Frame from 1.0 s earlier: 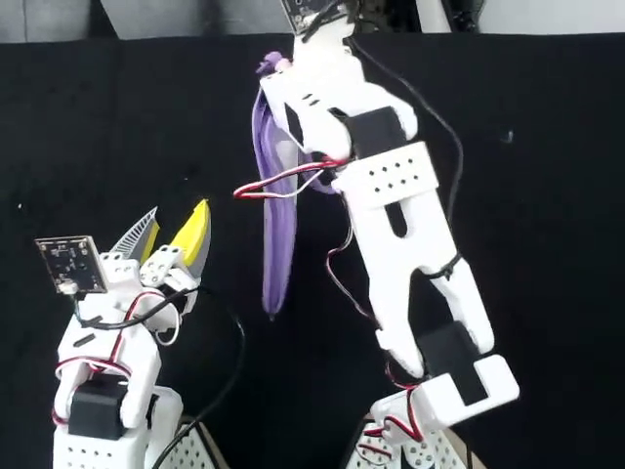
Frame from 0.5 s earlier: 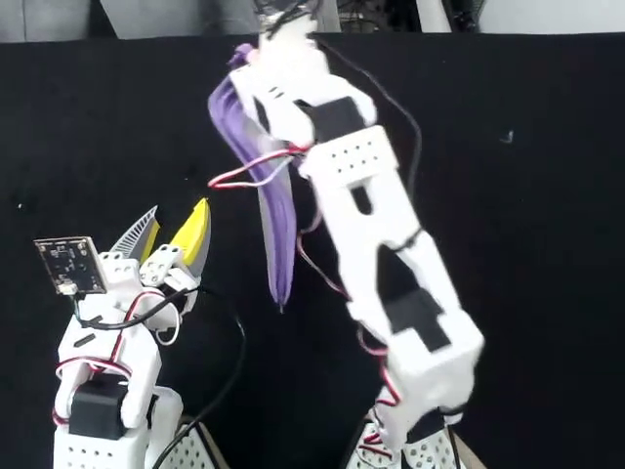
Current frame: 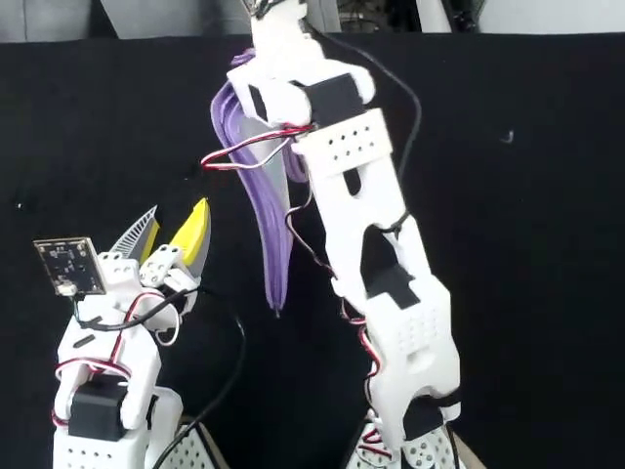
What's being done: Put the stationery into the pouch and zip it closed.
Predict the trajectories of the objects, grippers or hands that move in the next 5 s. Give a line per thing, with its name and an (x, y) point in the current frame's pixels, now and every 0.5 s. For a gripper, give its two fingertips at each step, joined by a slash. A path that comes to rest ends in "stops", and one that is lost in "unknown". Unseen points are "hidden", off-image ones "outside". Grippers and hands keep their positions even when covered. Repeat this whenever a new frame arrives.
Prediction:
purple-trimmed mesh pouch: (265, 182) (256, 184) (248, 187) (220, 208) (179, 241) (171, 248) (171, 248) (171, 248) (183, 247) (222, 244) (232, 243)
left gripper: (157, 207)/(206, 199) (157, 207)/(206, 199) (157, 207)/(206, 199) (154, 207)/(201, 197) (149, 205)/(194, 194) (135, 225)/(163, 210) (119, 249)/(125, 231) (108, 268)/(98, 248) (123, 259)/(117, 239) (157, 219)/(168, 204) (159, 197)/(178, 183)
right gripper: (279, 99)/(259, 105) (289, 98)/(265, 105) (299, 97)/(271, 105) (310, 112)/(284, 120) (323, 138)/(300, 145) (324, 156)/(304, 163) (323, 172)/(305, 179) (322, 186)/(306, 192) (322, 186)/(306, 192) (326, 183)/(309, 190) (349, 175)/(330, 182)

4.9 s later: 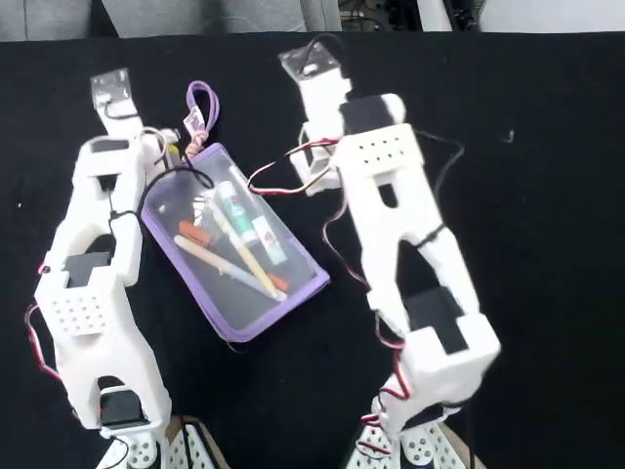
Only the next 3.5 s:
left gripper: (166, 200)/(184, 185) (131, 186)/(154, 177) (95, 172)/(125, 170) (88, 190)/(114, 188) (101, 229)/(115, 222) (128, 262)/(140, 259) (139, 273)/(149, 271) (149, 284)/(159, 284)
right gripper: (340, 175)/(322, 182) (384, 177)/(363, 182) (429, 178)/(404, 183) (441, 203)/(416, 207) (432, 244)/(410, 247) (436, 271)/(420, 272) (436, 280)/(423, 280) (437, 288)/(425, 289)

